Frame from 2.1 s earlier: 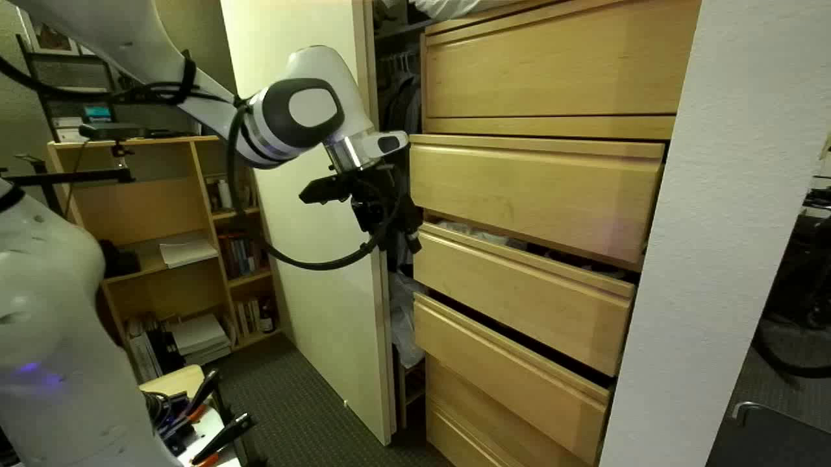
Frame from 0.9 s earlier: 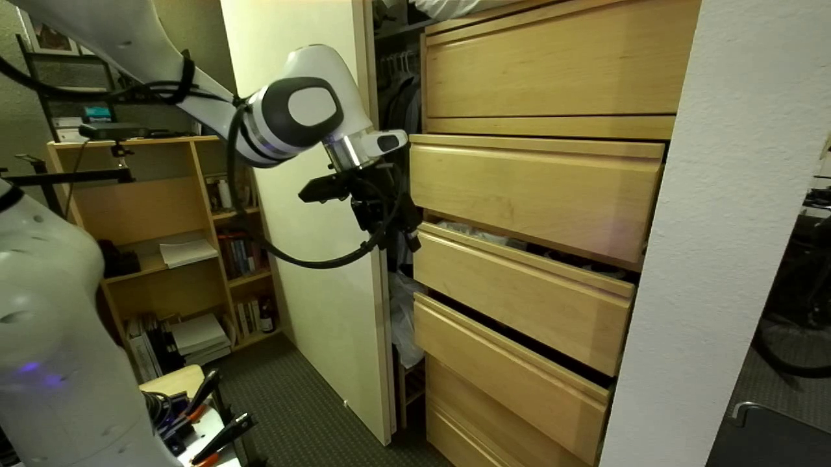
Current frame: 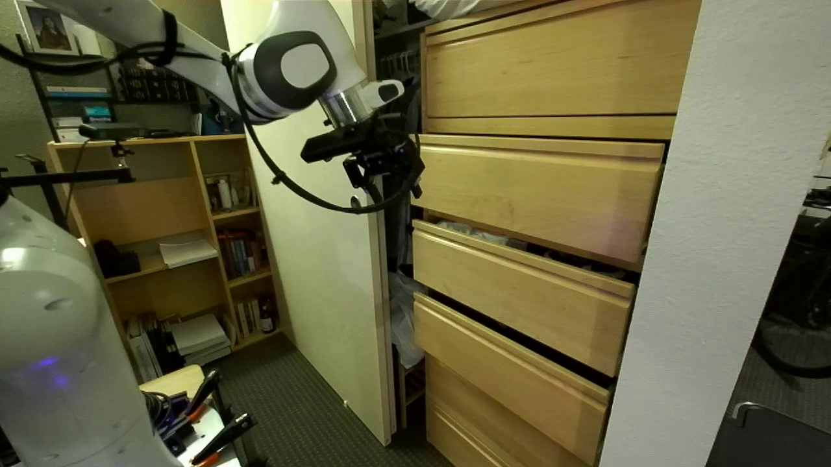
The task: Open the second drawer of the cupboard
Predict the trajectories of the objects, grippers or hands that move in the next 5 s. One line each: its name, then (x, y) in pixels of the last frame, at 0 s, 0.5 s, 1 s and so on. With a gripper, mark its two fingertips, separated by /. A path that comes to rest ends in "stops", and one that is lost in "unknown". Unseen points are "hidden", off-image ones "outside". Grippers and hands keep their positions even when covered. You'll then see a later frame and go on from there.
gripper: (417, 197)/(381, 203) (428, 174)/(391, 184) (443, 165)/(406, 176) (458, 148)/(423, 163) (475, 127)/(440, 144) (485, 115)/(451, 134) (485, 106)/(452, 128) (479, 108)/(448, 130) (476, 130)/(445, 148) (489, 129)/(458, 148) (491, 139)/(459, 157)

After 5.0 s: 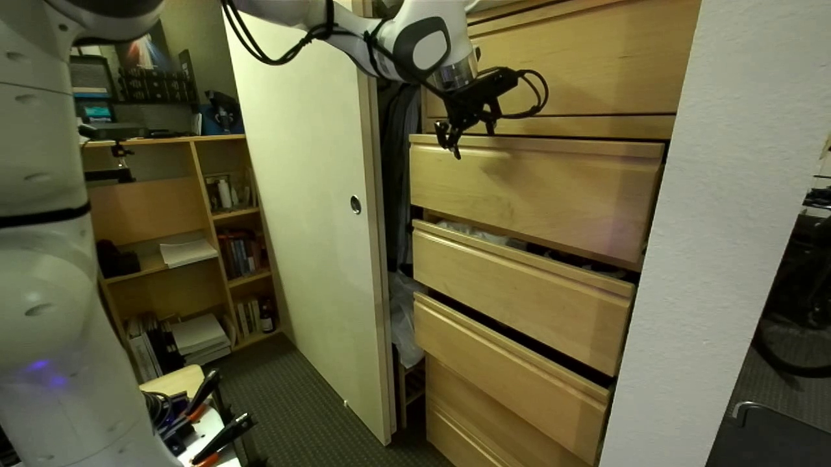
light wooden drawer: (534, 193) (532, 194) (531, 195) (525, 199) (515, 206) (506, 213) stops
gripper: (491, 139)/(459, 157) (489, 145)/(459, 162) (480, 158)/(450, 174) (461, 163)/(430, 179) (437, 167)/(404, 184) (417, 170)/(381, 187) (406, 171)/(369, 189) (399, 161)/(362, 177) (397, 133)/(358, 149) (394, 122)/(351, 134) (380, 143)/(335, 147)

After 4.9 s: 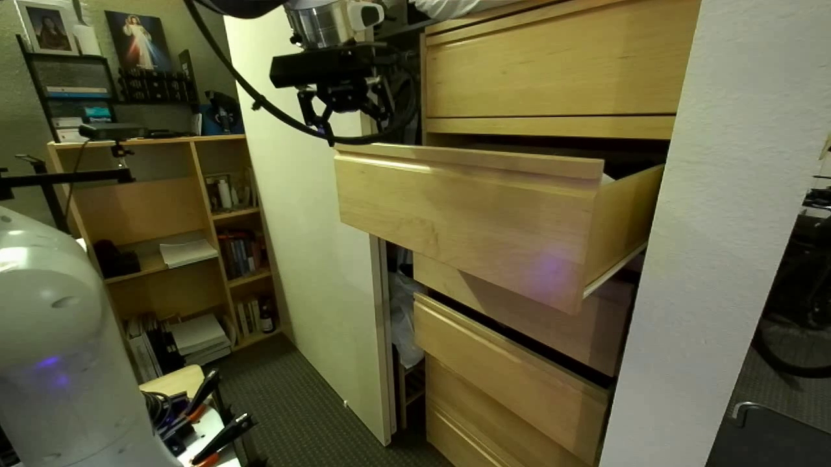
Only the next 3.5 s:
gripper: (381, 140)/(335, 145) (377, 160)/(333, 161) (371, 186)/(335, 181) (373, 198)/(344, 192) stops

